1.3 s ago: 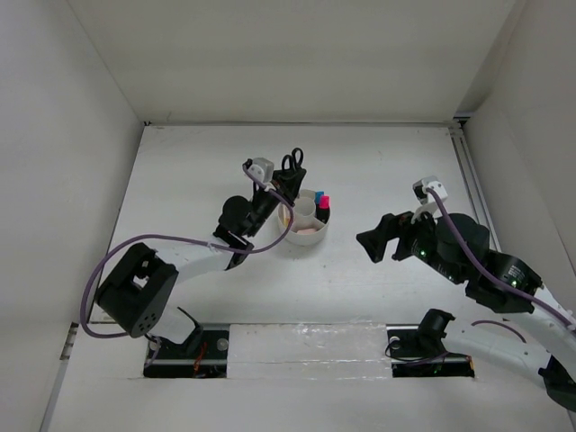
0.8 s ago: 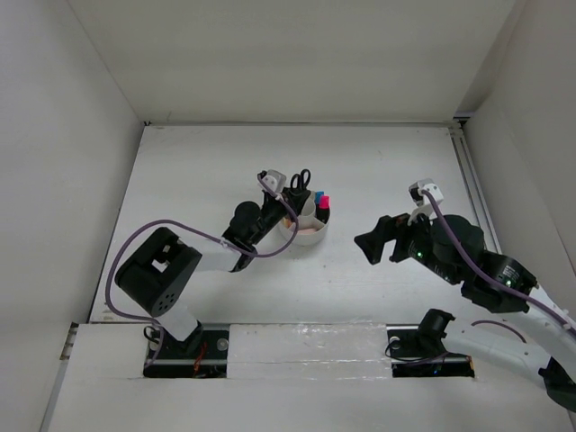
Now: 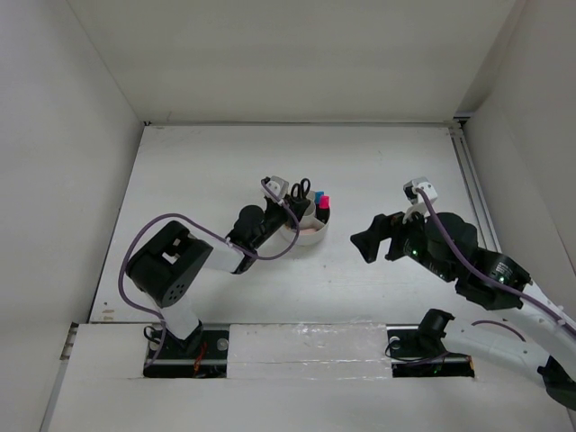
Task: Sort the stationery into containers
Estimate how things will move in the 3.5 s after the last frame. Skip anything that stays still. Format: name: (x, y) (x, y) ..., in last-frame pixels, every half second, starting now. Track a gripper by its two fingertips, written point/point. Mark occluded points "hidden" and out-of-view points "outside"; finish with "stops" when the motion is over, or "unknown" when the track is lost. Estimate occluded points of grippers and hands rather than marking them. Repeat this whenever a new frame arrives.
robot's left gripper: (308, 199)/(309, 200) (306, 197)/(321, 205) (301, 180)/(325, 197) (256, 153)/(289, 155) (191, 201)/(221, 179) (142, 229)/(163, 215) (150, 230)/(173, 217) (152, 229)/(176, 216)
robot's right gripper: (352, 235)/(381, 225) (350, 236)/(379, 225) (348, 236)/(376, 225) (362, 218)/(394, 209) (414, 199)/(452, 197) (445, 208)/(483, 210) (435, 208)/(474, 210) (428, 207)/(467, 208)

